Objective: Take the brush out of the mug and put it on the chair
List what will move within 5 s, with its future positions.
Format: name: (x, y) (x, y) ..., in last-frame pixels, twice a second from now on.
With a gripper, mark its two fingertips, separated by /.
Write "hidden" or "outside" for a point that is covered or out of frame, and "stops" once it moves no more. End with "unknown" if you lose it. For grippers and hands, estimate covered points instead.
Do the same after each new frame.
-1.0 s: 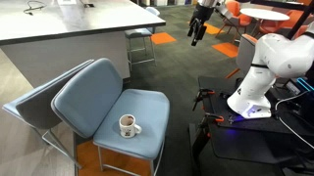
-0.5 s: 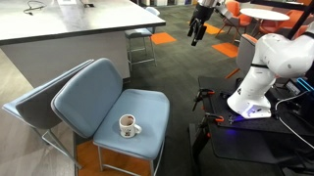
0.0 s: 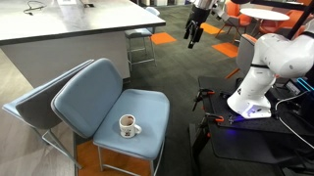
gripper: (185, 39)/(189, 47) (164, 52)/(164, 61) (140, 66)/(133, 74) (125, 81)/(114, 89) (119, 96)/(106, 104) (120, 102)/(109, 111) (123, 108)/(114, 115) (126, 115)/(119, 120) (128, 119)/(121, 123) (129, 120)/(123, 122) (131, 121)/(125, 124)

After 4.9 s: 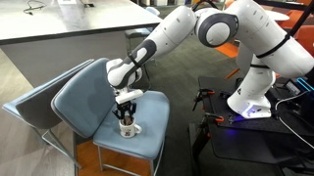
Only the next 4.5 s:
small pink brush: (128, 122) (127, 122) (127, 122) (126, 122) (124, 116) (128, 107) (135, 98) (137, 95) (135, 100) (133, 105)
gripper: (131, 121)/(125, 124) (131, 123)/(126, 126) (131, 124)/(128, 126) (127, 121)/(124, 123) (124, 114)/(120, 116) (129, 104)/(126, 105) (137, 95)/(134, 97) (139, 93)/(136, 94) (130, 95)/(127, 96) (132, 92)/(124, 95)

